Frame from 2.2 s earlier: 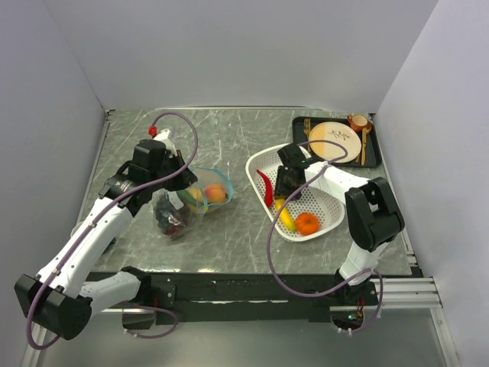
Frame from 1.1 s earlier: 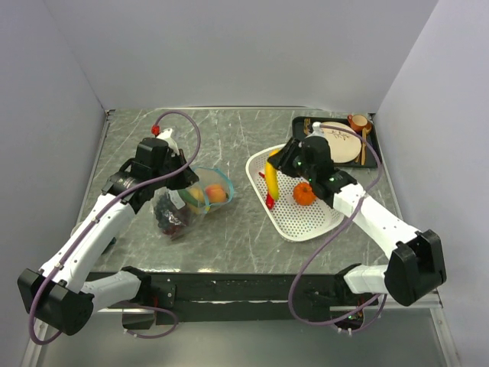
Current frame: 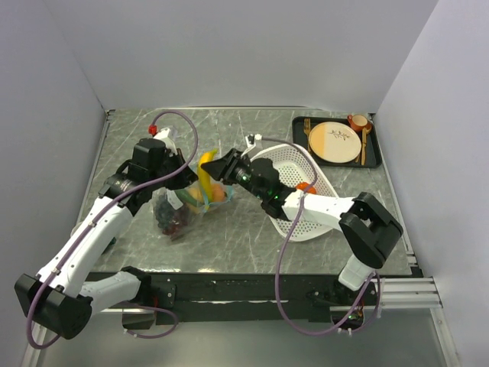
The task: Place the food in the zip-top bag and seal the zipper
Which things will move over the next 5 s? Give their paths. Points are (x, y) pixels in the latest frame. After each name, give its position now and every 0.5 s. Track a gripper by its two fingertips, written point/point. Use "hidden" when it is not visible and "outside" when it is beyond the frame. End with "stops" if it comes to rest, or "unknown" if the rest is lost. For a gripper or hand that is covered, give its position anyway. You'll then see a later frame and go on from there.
yellow banana: (205, 174) (209, 190) (198, 196) (208, 197) (214, 199) (216, 200) (216, 195) (198, 191) (197, 201) (191, 207) (190, 204)
robot's right gripper: (202, 165)/(208, 166) (205, 184)/(211, 184) (193, 192)/(200, 189) (192, 195)/(209, 187) (216, 177)/(232, 172) (219, 189)/(230, 187) (223, 184)/(226, 183) (204, 183)/(208, 182) (201, 199)/(206, 197) (199, 202)/(203, 199) (195, 194)/(207, 186)

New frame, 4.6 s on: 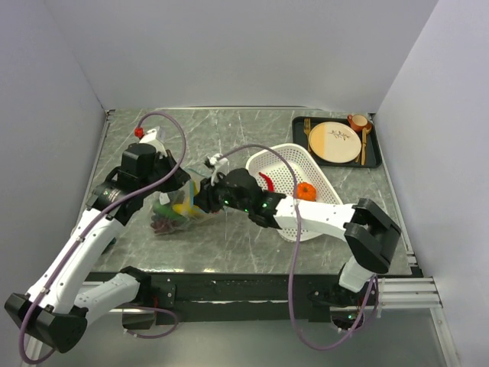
clear zip-top bag with produce: (183, 201) (187, 200) (191, 196) (195, 191) (195, 190) (195, 190) (191, 188) (180, 182) (193, 188) (191, 192) (186, 192)
yellow banana: (189, 208) (191, 202) (191, 200) (195, 194) (195, 194) (193, 194) (187, 194) (174, 190) (187, 204) (180, 207) (172, 202)
robot's left gripper: (189, 176)/(189, 176) (188, 176)/(188, 176) (180, 171)/(180, 171) (179, 167)/(179, 167) (180, 168)/(180, 168) (180, 169)/(180, 169) (177, 167)/(177, 167) (162, 157)/(162, 157) (182, 180)/(182, 180) (175, 166)/(175, 166) (188, 173)/(188, 173)
robot's right gripper: (192, 200)/(197, 196) (200, 191)/(216, 182) (247, 160)/(270, 157) (232, 179)/(247, 178) (224, 176)/(233, 176) (225, 175)/(225, 175) (208, 165)/(208, 165) (212, 166)/(212, 166) (202, 170)/(202, 170) (211, 182)/(211, 182) (219, 189)/(221, 189)

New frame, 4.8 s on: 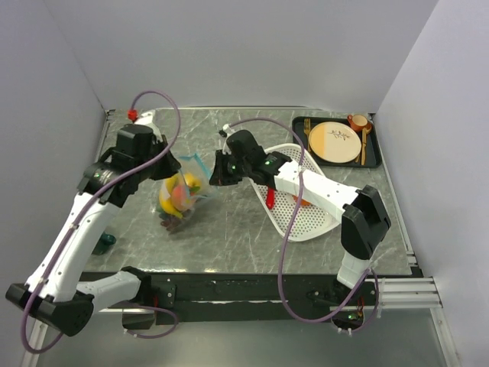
clear zip-top bag with produce: (183, 192) (192, 192) (198, 193) stops
yellow banana: (169, 202) (178, 204) (183, 205) stops
small orange pumpkin: (304, 194) (304, 194) (305, 195) (307, 196) (304, 196) (294, 179) (236, 171) (214, 178) (207, 180) (211, 181) (216, 182)
robot's left gripper: (180, 165)/(180, 165) (196, 170)/(196, 170) (202, 170)/(202, 170) (202, 170)/(202, 170) (202, 170)/(202, 170) (202, 170)/(202, 170) (202, 170)/(202, 170) (201, 169)/(201, 169) stops
robot's right gripper: (210, 183)/(210, 183) (239, 184)/(259, 186) (282, 176)/(305, 183) (295, 183)/(319, 190) (296, 189)/(315, 195) (288, 175)/(307, 182) (229, 160)/(246, 161) (202, 179)/(218, 179) (191, 172)/(208, 172) (194, 172)/(215, 171) (222, 162)/(246, 162)

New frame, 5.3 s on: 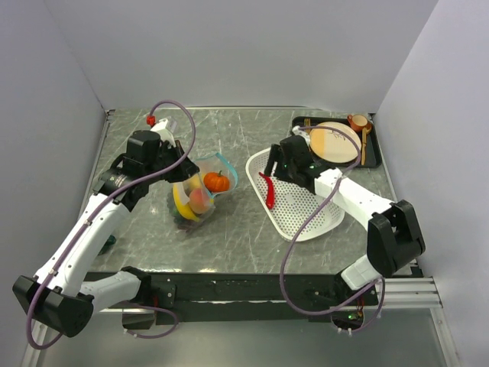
small orange pumpkin: (216, 182) (216, 182) (216, 182) (216, 182) (216, 182) (216, 182) (218, 183) (221, 187) (223, 188) (224, 189) (228, 188)
red chili pepper: (269, 190) (269, 190) (271, 188) (273, 178) (267, 171) (250, 181) (236, 183) (226, 182) (220, 184) (213, 186) (212, 186)
robot's left gripper: (198, 169)/(198, 169) (198, 168)/(198, 168) (198, 168)/(198, 168) (198, 168)/(198, 168) (198, 170)/(198, 170) (198, 169)/(198, 169) (201, 172)/(201, 172) (205, 177)/(205, 177) (208, 178)/(208, 178) (207, 178)/(207, 178) (204, 179)/(204, 179)
robot's right gripper: (265, 171)/(284, 176) (268, 189)/(280, 192) (270, 192)/(276, 193) (276, 179)/(281, 180) (261, 170)/(266, 171) (241, 182)/(246, 181) (234, 184)/(239, 182) (225, 184)/(229, 182) (213, 187)/(218, 185) (204, 190)/(210, 188) (205, 191)/(225, 184)

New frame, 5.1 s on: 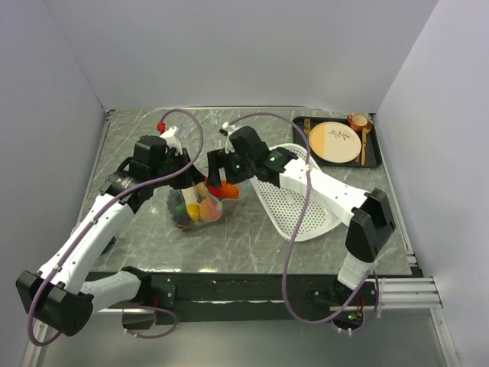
clear zip-top bag with produce: (204, 198) (203, 197) (203, 197) (203, 197) (205, 195) (209, 194) stops
small orange pumpkin: (228, 189) (226, 189) (225, 190) (225, 190) (219, 188) stops
red chili pepper: (211, 187) (208, 185) (207, 184) (207, 184) (201, 187) (200, 188) (203, 188) (205, 186) stops
robot's left gripper: (204, 178)/(204, 178) (202, 176)/(202, 176) (201, 177)/(201, 177) (201, 176)/(201, 176) (203, 176)/(203, 176) (218, 174)/(218, 174) (226, 189)/(233, 188) (194, 156)/(216, 152) (208, 140)/(227, 140) (213, 150)/(230, 150) (217, 154)/(229, 154)
robot's right gripper: (208, 183)/(229, 177) (240, 186)/(256, 187) (236, 186)/(247, 189) (239, 186)/(241, 187) (238, 183)/(238, 183) (228, 180)/(228, 180) (231, 173)/(231, 173) (236, 175)/(236, 175) stops

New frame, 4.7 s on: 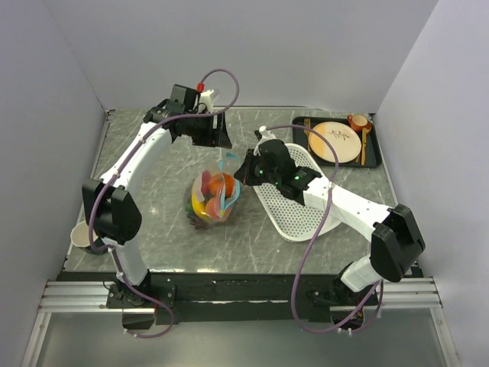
clear zip-top bag with produce: (212, 193) (212, 193) (212, 192) (211, 190) (208, 184) (211, 184) (222, 186) (225, 187) (227, 187) stops
yellow banana: (198, 205) (196, 205) (196, 204) (195, 204) (191, 202) (194, 199) (205, 196) (208, 196) (208, 194) stops
small orange pumpkin: (222, 185) (219, 184) (218, 184) (217, 183) (210, 181) (215, 180) (229, 181) (234, 184) (236, 186) stops
red chili pepper: (205, 183) (203, 183) (202, 182) (201, 182) (195, 180) (199, 178) (212, 177) (217, 178) (219, 180) stops
robot's left gripper: (216, 146)/(231, 147) (218, 155)/(230, 156) (223, 155)/(229, 155) (224, 154)/(224, 154) (222, 140)/(222, 140) (225, 133)/(236, 134) (207, 144)/(223, 144) (213, 200)/(229, 195) (221, 220)/(234, 213) (221, 222)/(229, 211) (225, 222)/(231, 211)
robot's right gripper: (236, 175)/(236, 175) (235, 173)/(235, 173) (235, 173)/(235, 173) (235, 173)/(235, 173) (232, 175)/(232, 175) (234, 175)/(234, 175) (249, 174)/(249, 174) (252, 177)/(252, 177) (255, 180)/(255, 180) (257, 185)/(257, 185) (257, 185)/(257, 185)

